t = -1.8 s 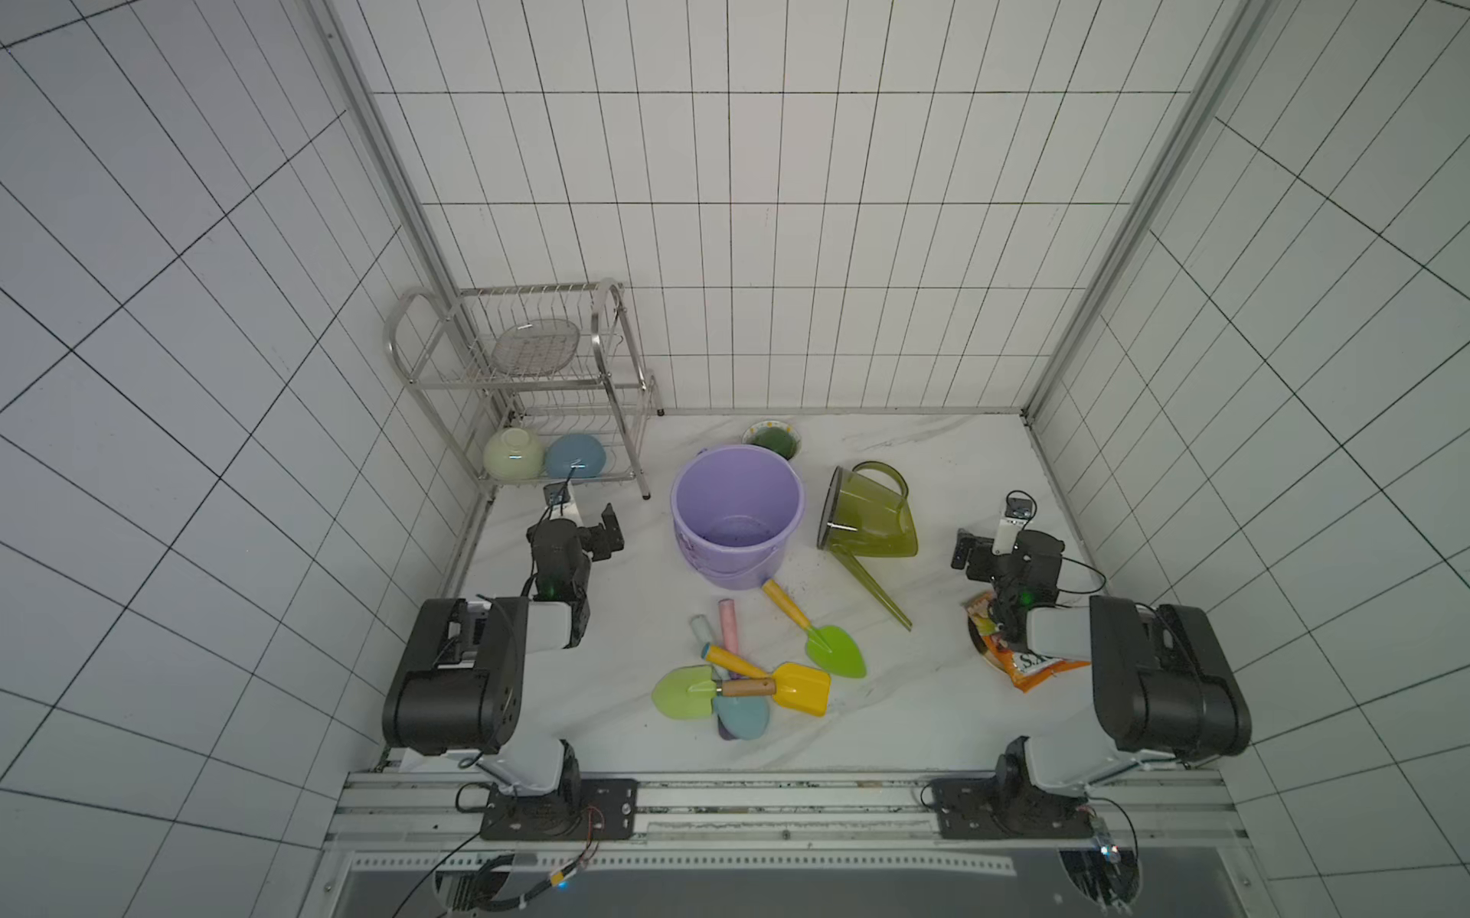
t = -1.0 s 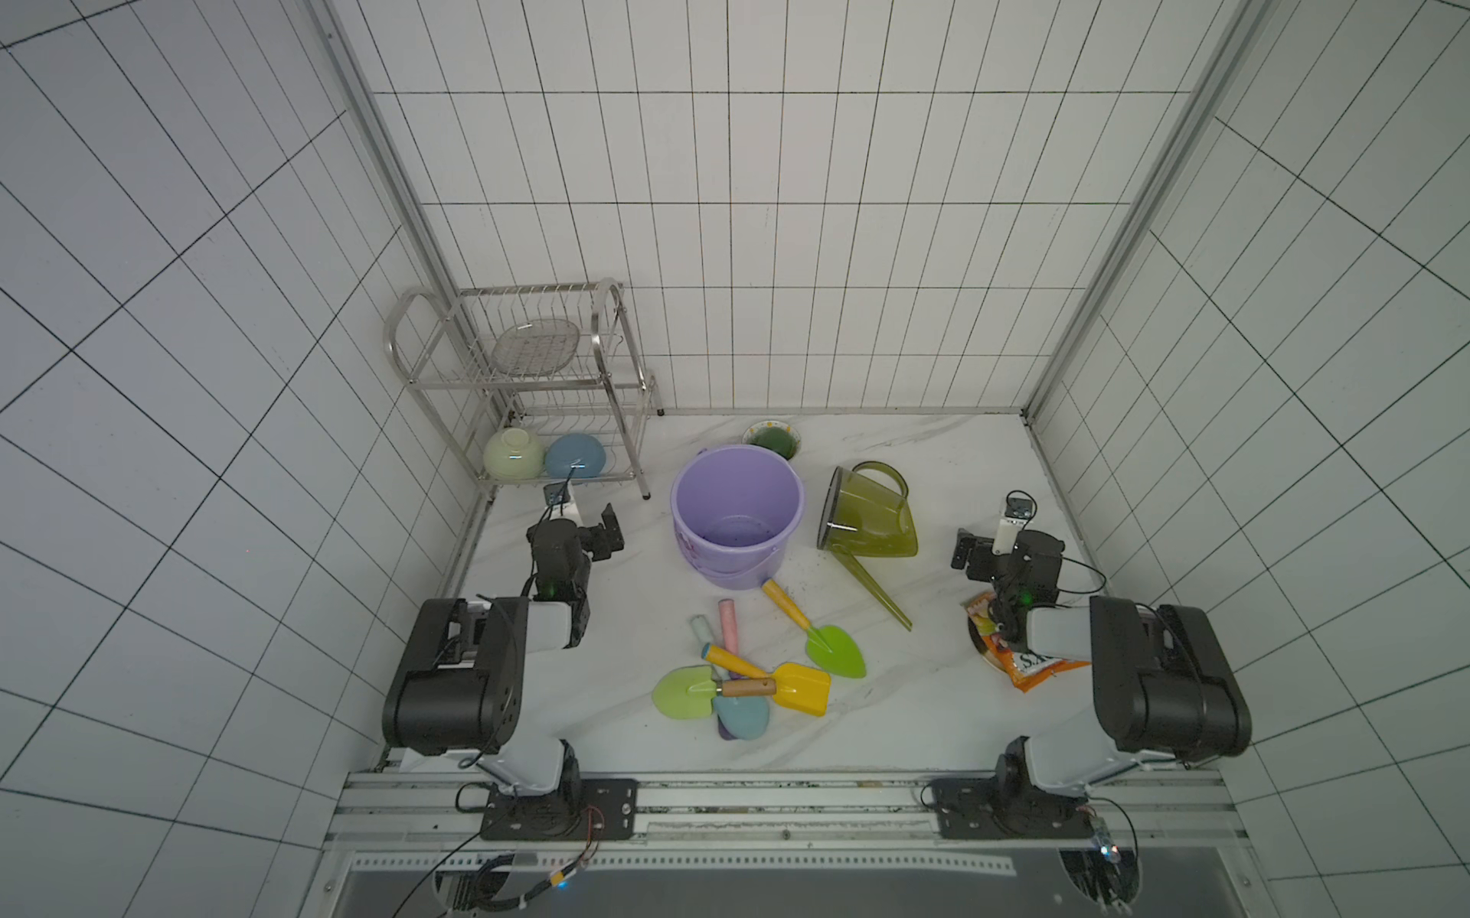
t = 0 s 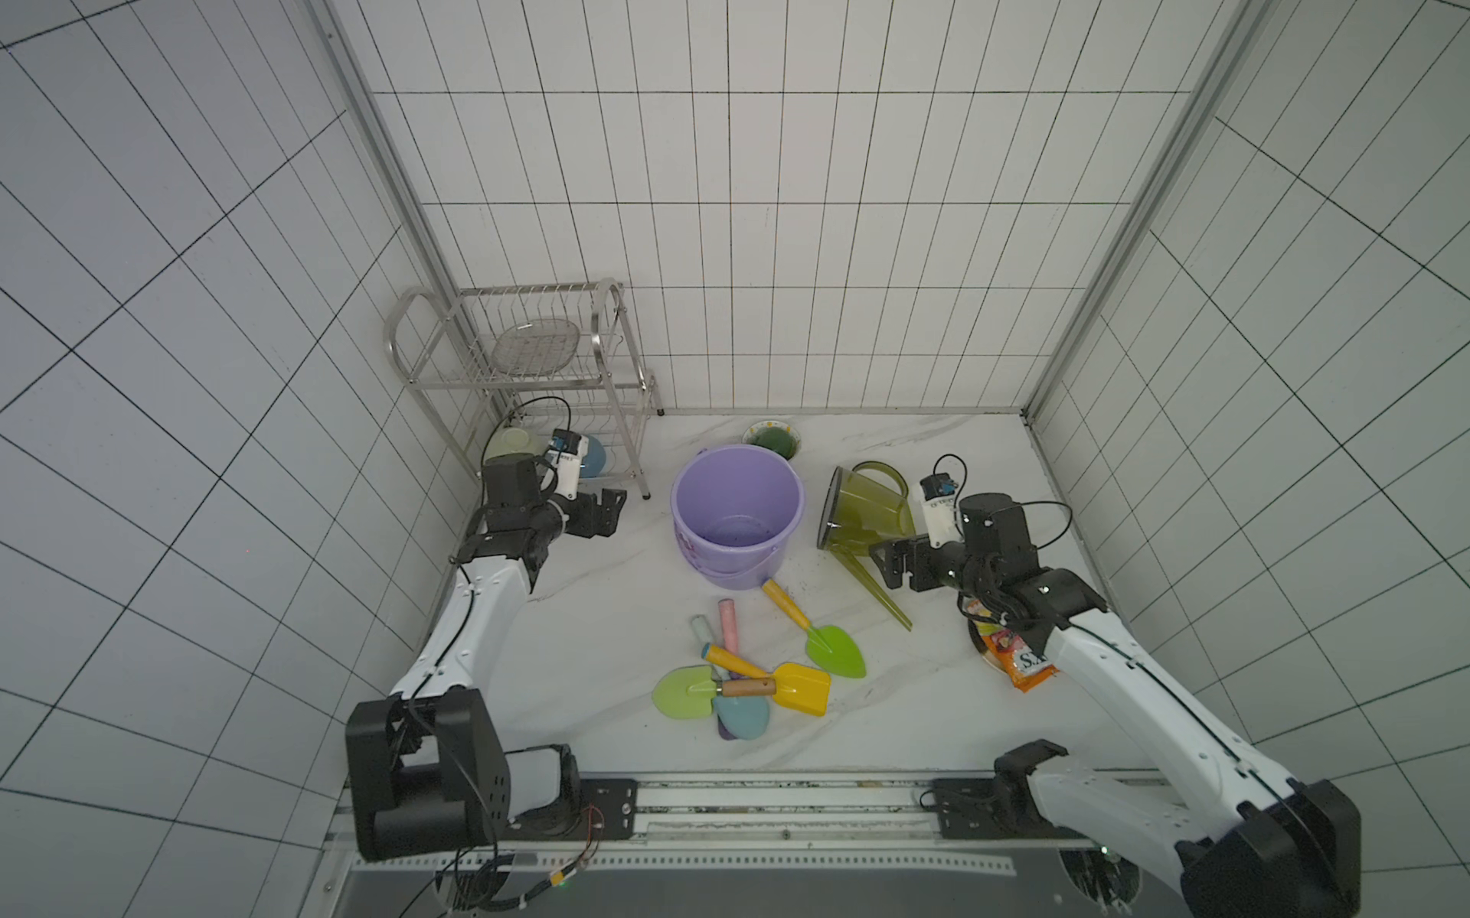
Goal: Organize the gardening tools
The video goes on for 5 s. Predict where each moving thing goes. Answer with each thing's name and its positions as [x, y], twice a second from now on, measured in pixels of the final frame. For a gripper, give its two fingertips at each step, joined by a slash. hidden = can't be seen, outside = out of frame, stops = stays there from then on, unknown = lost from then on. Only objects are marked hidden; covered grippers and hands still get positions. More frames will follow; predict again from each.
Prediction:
green trowel with yellow handle: [818, 633] [818, 633] [818, 633] [820, 633] [831, 620] [829, 631] [820, 631] [812, 631] [791, 603] [756, 547] [749, 528]
robot's left gripper: [572, 485]/[623, 495] [591, 509]/[634, 539] [612, 526]/[652, 560] [613, 528]/[652, 561] [621, 529]/[663, 556] [686, 546]/[724, 564] [726, 579]/[752, 594] [740, 592]/[750, 599] [724, 577]/[730, 580] [671, 529]/[675, 530] [666, 520]/[669, 522]
robot's right gripper: [869, 551]/[920, 541] [803, 608]/[842, 584] [779, 608]/[801, 590] [785, 616]/[798, 605] [797, 598]/[806, 589] [784, 617]/[790, 604] [765, 621]/[770, 605] [759, 617]/[764, 601] [765, 614]/[782, 576] [814, 543]/[835, 530] [796, 510]/[802, 516]

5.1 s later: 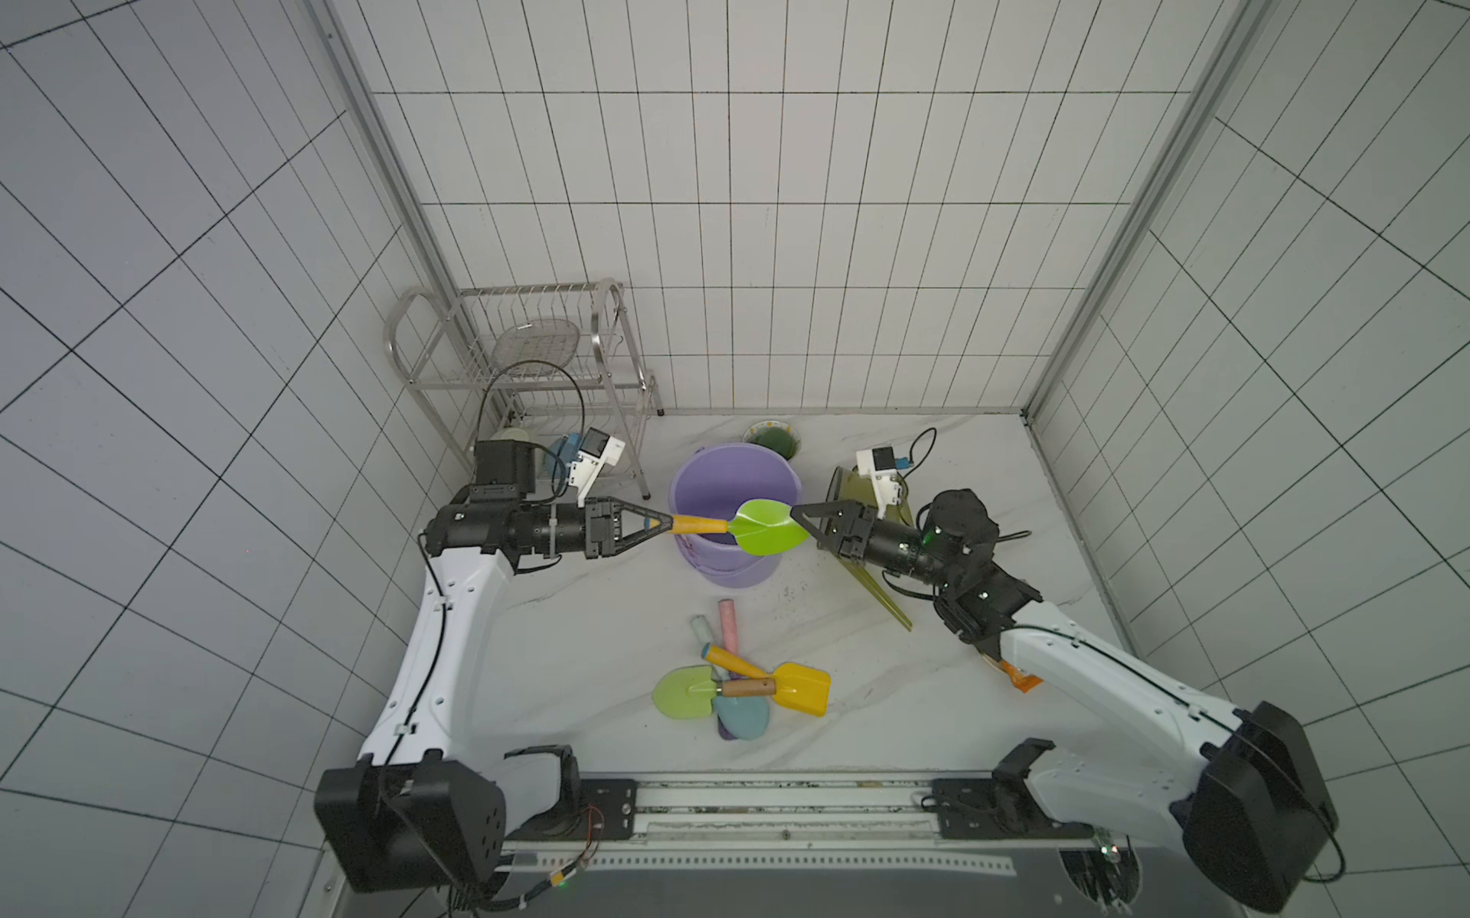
green trowel with yellow handle: [749, 528] [751, 526] [758, 507] [758, 497] [758, 487] [753, 519] stops
robot's left gripper: [667, 521]/[670, 522] [667, 519]/[670, 520] [659, 520]/[672, 523] [631, 522]/[658, 529] [628, 530]/[656, 538] [638, 536]/[666, 549] [658, 555]/[683, 578] [687, 576]/[699, 613] [711, 616]/[708, 657] [718, 632]/[711, 666] [713, 640]/[708, 666]
robot's right gripper: [791, 511]/[795, 516] [778, 520]/[778, 520] [796, 497]/[797, 497] [812, 456]/[814, 455] [778, 458]/[781, 457] [758, 497]/[760, 495] [746, 508]/[756, 502] [771, 496]/[800, 483] [796, 556]/[828, 543] [815, 579]/[845, 564] [814, 581]/[842, 568]

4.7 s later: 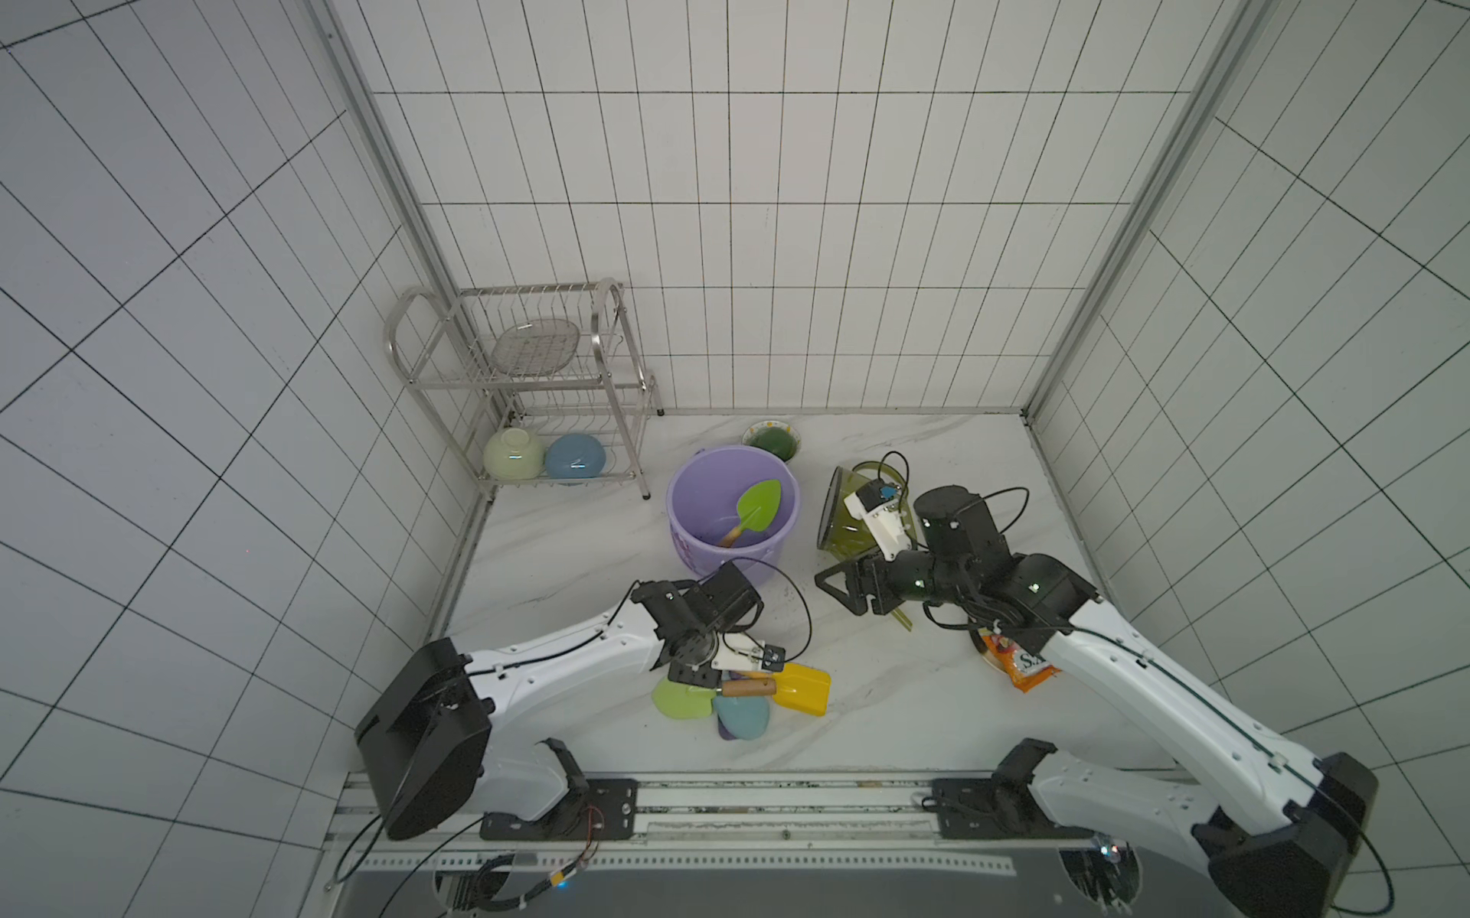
yellow shovel: [779, 679] [779, 668] [780, 648] [783, 596] [783, 565] [785, 565] [791, 553] [805, 502] [770, 495] [751, 516] [751, 520]
robot's left gripper: [713, 638]/[707, 669] [711, 645]/[708, 663] [714, 641]/[713, 656] [704, 593]/[707, 609] [705, 585]/[709, 601] [706, 586]/[710, 602] [702, 578]/[712, 611] [691, 600]/[700, 640] [693, 619]/[699, 660] stops
robot's right gripper: [816, 580]/[845, 565] [814, 579]/[840, 566] [819, 574]/[846, 563] [851, 551]/[878, 552] [829, 545]/[846, 552] [826, 544]/[828, 545] [832, 533]/[833, 534] [853, 465]/[854, 464] [798, 457]/[800, 456] [763, 492]/[765, 491] [755, 498]/[757, 497]

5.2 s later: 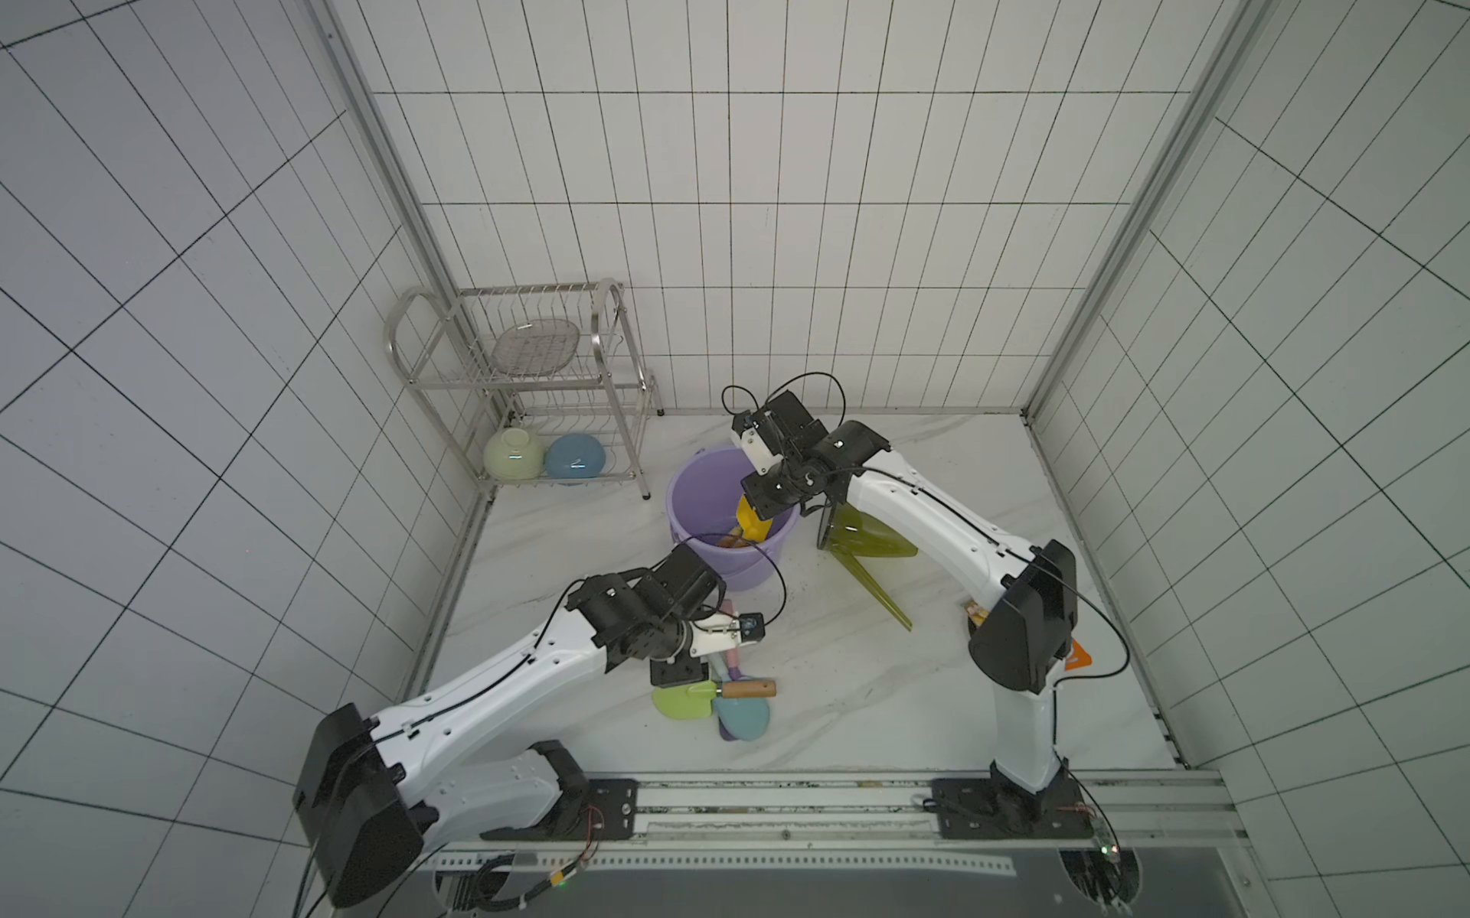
light green trowel with wooden handle: [705, 691] [705, 691] [705, 691] [707, 691] [709, 691] [705, 659] [699, 619] [707, 570] [717, 518] [726, 477] [726, 479]
robot's left gripper: [698, 632]/[701, 671] [712, 638]/[714, 675] [736, 657]/[736, 691] [739, 669]/[738, 702] [738, 681]/[738, 697] [734, 677]/[734, 692] [722, 602]/[726, 617] [723, 532]/[729, 546] [716, 457]/[725, 465] stops
robot's right gripper: [750, 500]/[758, 496] [788, 495]/[817, 484] [855, 524]/[888, 517] [866, 534]/[899, 529] [870, 534]/[899, 530] [868, 534]/[897, 530] [854, 541]/[879, 537] [822, 549]/[841, 548] [818, 530]/[828, 542] [796, 507]/[785, 542] [768, 511]/[747, 545]

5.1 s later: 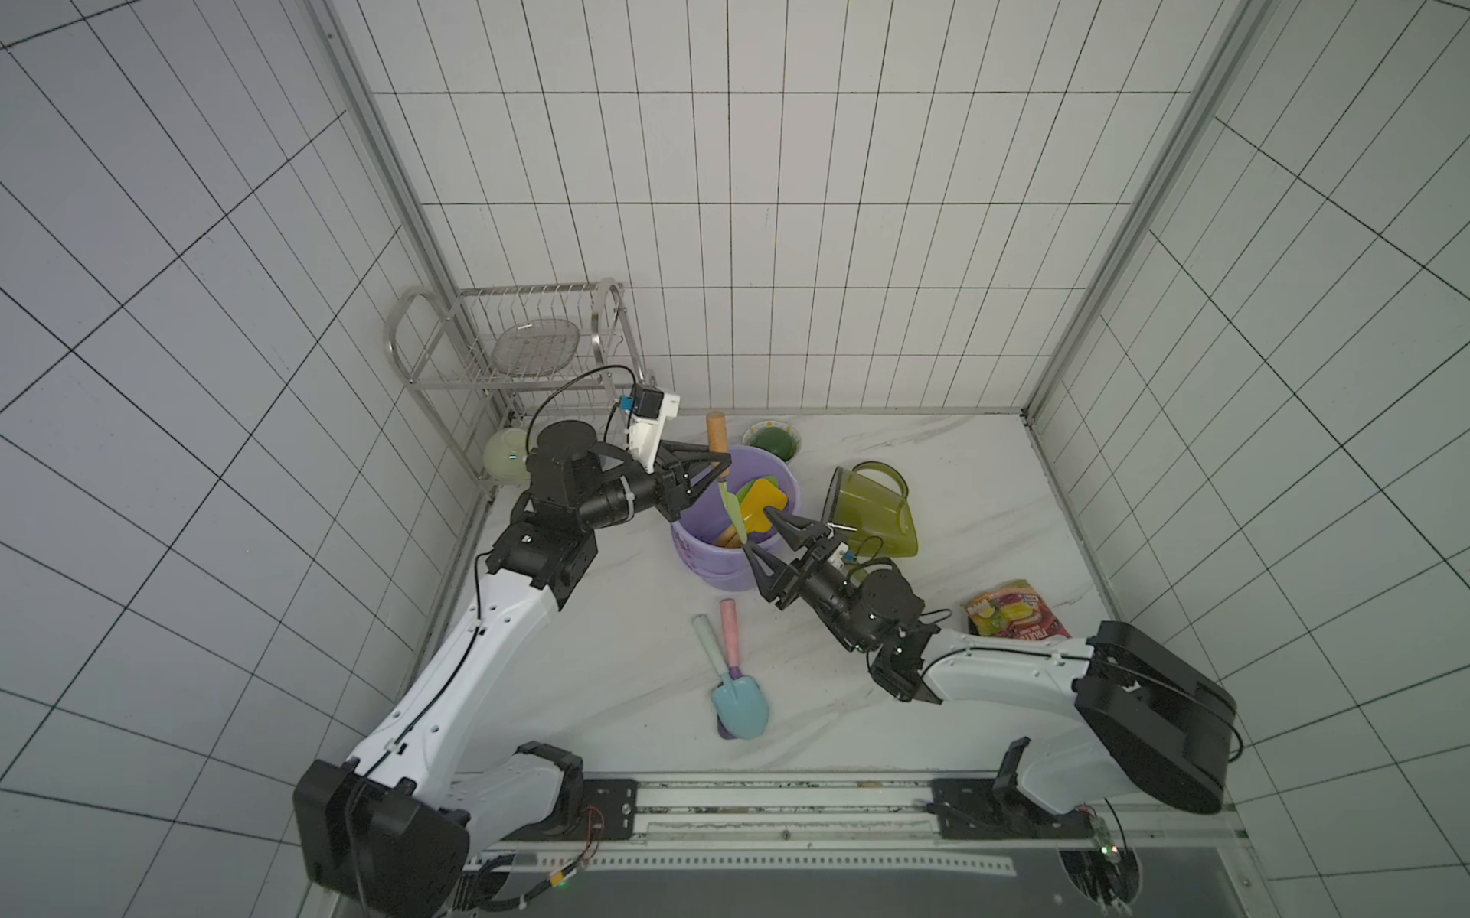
light green trowel with wooden handle: [726, 480] [724, 477] [734, 483] [766, 477] [826, 450] [815, 459] [782, 485] [766, 488] [753, 505] [751, 517] [754, 520]
robot's left gripper: [718, 450]/[726, 456] [714, 448]/[723, 453] [711, 443]/[720, 449] [710, 467]/[728, 483] [706, 524]/[722, 550] [706, 576]/[715, 607] [702, 611]/[710, 643] [695, 618]/[702, 650] [687, 622]/[693, 654] stops
robot's right gripper: [765, 510]/[744, 542] [744, 513]/[729, 534] [747, 506]/[739, 515] [785, 504]/[783, 505] [861, 454]/[861, 456] [845, 454]/[846, 455] [790, 458]/[792, 458] [771, 466]/[773, 465] [754, 491]/[756, 490] [748, 502]/[758, 501] [789, 495]/[822, 492]

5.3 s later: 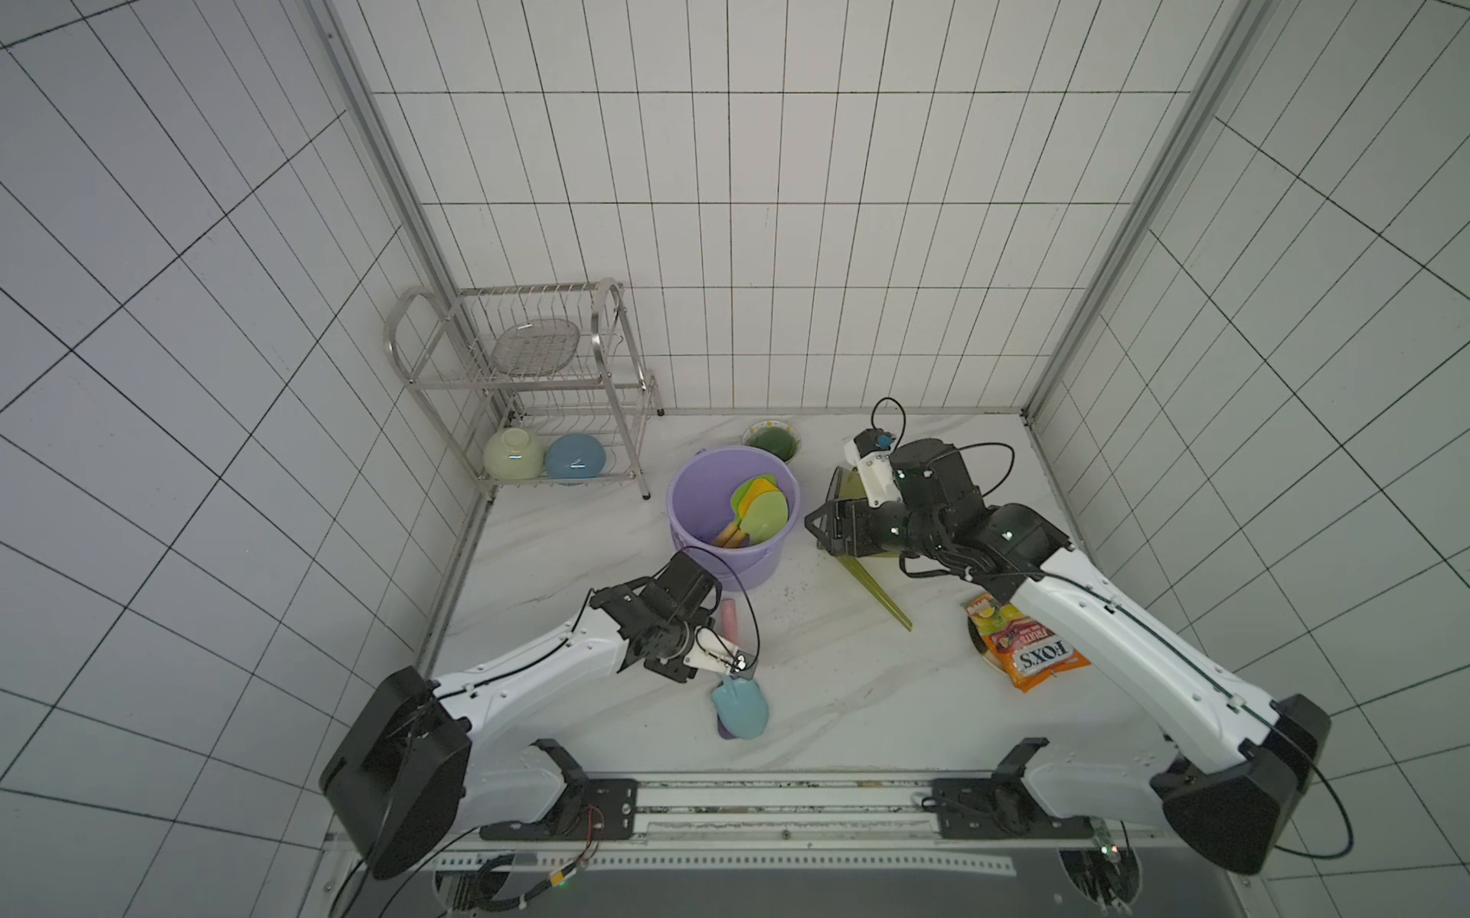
light blue trowel: [733, 688] [734, 686] [737, 681] [746, 665] [754, 632] [757, 579] [751, 570] [750, 564] [776, 535] [779, 509] [760, 498]
robot's left gripper: [705, 634]/[696, 659] [718, 638]/[707, 658] [720, 640]/[710, 655] [710, 648]/[703, 660] [717, 622]/[715, 636] [715, 581]/[718, 594] [710, 577]/[714, 590] [710, 573]/[714, 587] [700, 557]/[711, 584] [703, 597]/[709, 625] [702, 633]/[701, 661]
robot's right gripper: [807, 522]/[845, 516] [822, 548]/[857, 542] [823, 549]/[856, 544] [827, 544]/[860, 541] [831, 539]/[862, 544] [809, 546]/[839, 554] [789, 548]/[809, 553] [781, 539]/[784, 540] [814, 514]/[817, 515] [820, 457]/[823, 457] [781, 462]/[784, 461]

